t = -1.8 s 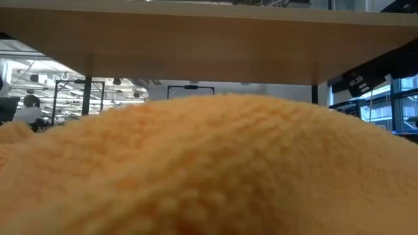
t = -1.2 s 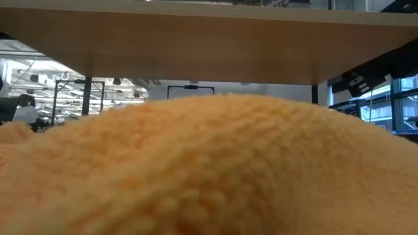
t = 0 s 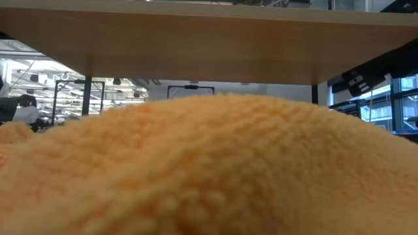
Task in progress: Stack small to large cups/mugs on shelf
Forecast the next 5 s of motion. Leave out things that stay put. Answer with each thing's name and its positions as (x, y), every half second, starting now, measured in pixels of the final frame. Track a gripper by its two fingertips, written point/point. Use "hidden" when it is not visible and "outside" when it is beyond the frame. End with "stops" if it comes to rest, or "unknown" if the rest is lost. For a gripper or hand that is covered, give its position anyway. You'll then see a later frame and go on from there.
left gripper: outside outside outside outside outside outside outside outside (128, 85)/(133, 84) (131, 93)/(137, 91) (135, 106)/(141, 105)

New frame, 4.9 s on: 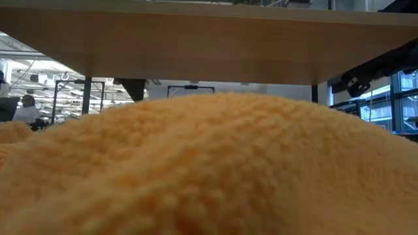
left gripper: (136, 103)/(142, 102) (130, 118)/(139, 118) (129, 123)/(138, 123) (129, 112)/(137, 112) outside outside outside outside outside outside outside

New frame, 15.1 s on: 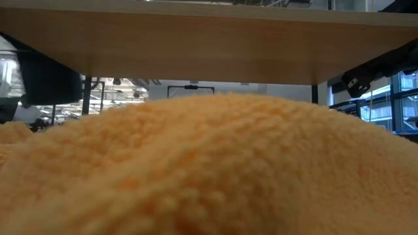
black mug: (50, 70) (85, 78) (120, 85) (146, 87) (176, 76) hidden hidden hidden hidden hidden hidden

